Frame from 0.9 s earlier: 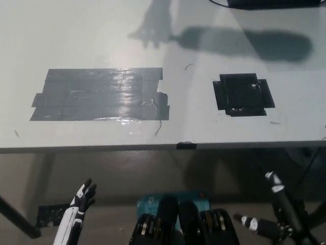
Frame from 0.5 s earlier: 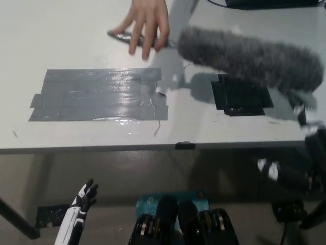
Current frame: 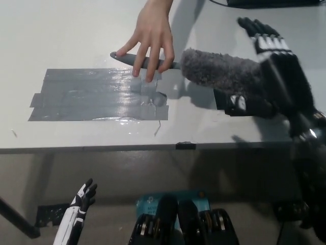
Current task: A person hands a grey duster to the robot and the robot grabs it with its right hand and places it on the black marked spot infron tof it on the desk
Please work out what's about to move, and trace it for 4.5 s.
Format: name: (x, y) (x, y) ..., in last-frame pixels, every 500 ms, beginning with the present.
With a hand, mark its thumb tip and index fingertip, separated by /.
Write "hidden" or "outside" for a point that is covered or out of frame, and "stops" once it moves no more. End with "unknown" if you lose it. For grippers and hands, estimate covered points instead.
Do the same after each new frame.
grey fluffy duster: (218, 70) (217, 65) (219, 62) (233, 32) (246, 14) (247, 36) (250, 82) stops
left robot hand: (96, 185)/(91, 179) (96, 182)/(91, 177) (96, 181)/(91, 175) (96, 182)/(91, 176) (97, 183)/(92, 177) (97, 178)/(93, 172) (96, 187)/(94, 168) (98, 176)/(94, 166) (99, 174)/(95, 167) (99, 182)/(95, 175)
right robot hand: (226, 100)/(239, 20) (223, 92)/(224, 26) (226, 84)/(222, 40) (236, 52)/(241, 15) (252, 33)/(255, 2) (263, 55)/(256, 25) (254, 84)/(239, 53) (251, 60)/(243, 15) (238, 130)/(226, 69) (223, 216)/(223, 150)
human hand: (118, 54)/(135, 76) (114, 44)/(129, 65) (114, 37)/(129, 57) outside outside outside outside outside outside outside

